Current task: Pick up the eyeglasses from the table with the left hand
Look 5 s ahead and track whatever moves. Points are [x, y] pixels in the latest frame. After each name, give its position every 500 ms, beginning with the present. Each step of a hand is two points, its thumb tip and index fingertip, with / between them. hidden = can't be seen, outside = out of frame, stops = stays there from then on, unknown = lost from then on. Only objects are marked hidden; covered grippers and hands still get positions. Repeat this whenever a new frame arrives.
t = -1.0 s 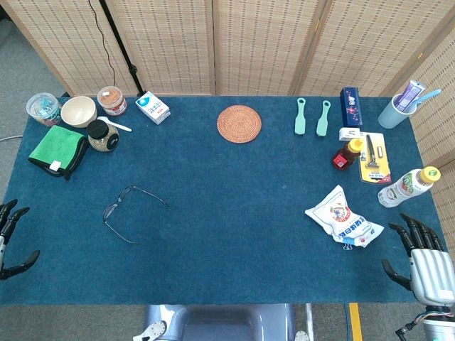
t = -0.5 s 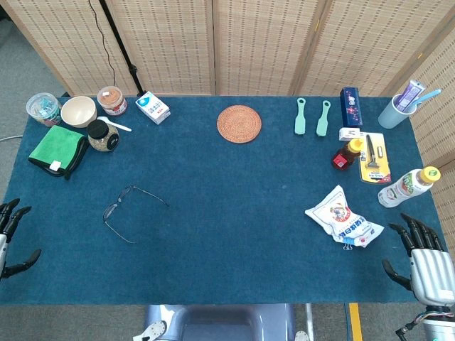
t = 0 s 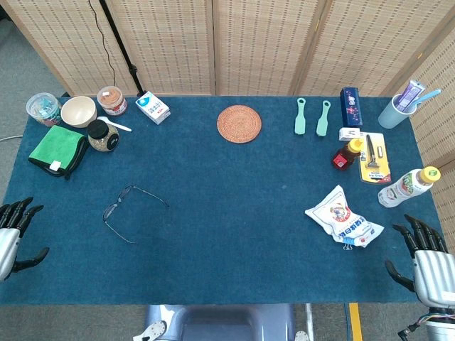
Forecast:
thin-framed eyeglasses: [128, 210] [128, 210] [128, 210] [129, 209] [138, 206] [153, 205] [161, 207] [165, 215] stops
left robot hand: [48, 249]/[43, 207] [62, 242]/[63, 205] [83, 234]/[85, 202] [104, 228]/[106, 198] [124, 225]/[127, 196] [141, 223]/[144, 194] [149, 223]/[151, 197] [154, 225]/[156, 201] [146, 227]/[156, 191] [132, 227]/[144, 189] [141, 222]/[153, 186]
right robot hand: [387, 261]/[393, 226] [390, 262]/[397, 227] [394, 264]/[401, 227] [400, 266]/[408, 229] [406, 267]/[415, 231] [411, 269]/[421, 233] [413, 270]/[424, 234] [416, 271]/[427, 235] [417, 272]/[428, 236] stops

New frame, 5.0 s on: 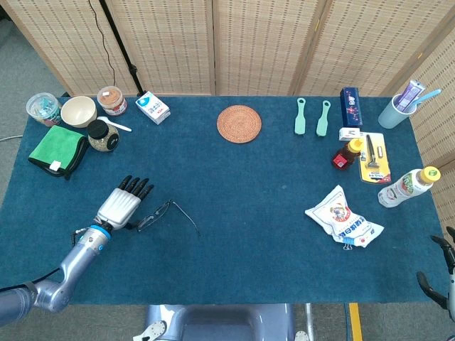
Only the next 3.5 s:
thin-framed eyeglasses: [164, 216] [179, 224] [183, 226] [182, 226] [178, 227] [179, 225] [181, 221] [181, 221]
left robot hand: [141, 222]/[153, 186] [171, 231]/[187, 197] [169, 232]/[188, 199] [171, 231]/[181, 207] [173, 229]/[179, 208] [165, 226]/[175, 196] [133, 227]/[140, 185] [101, 231]/[101, 186]
right robot hand: [419, 273]/[431, 237] [424, 276]/[439, 240] [426, 276]/[440, 240] [427, 277]/[441, 242] [426, 277]/[440, 242] [423, 275]/[437, 240] [414, 269]/[425, 233] [405, 262]/[413, 227]

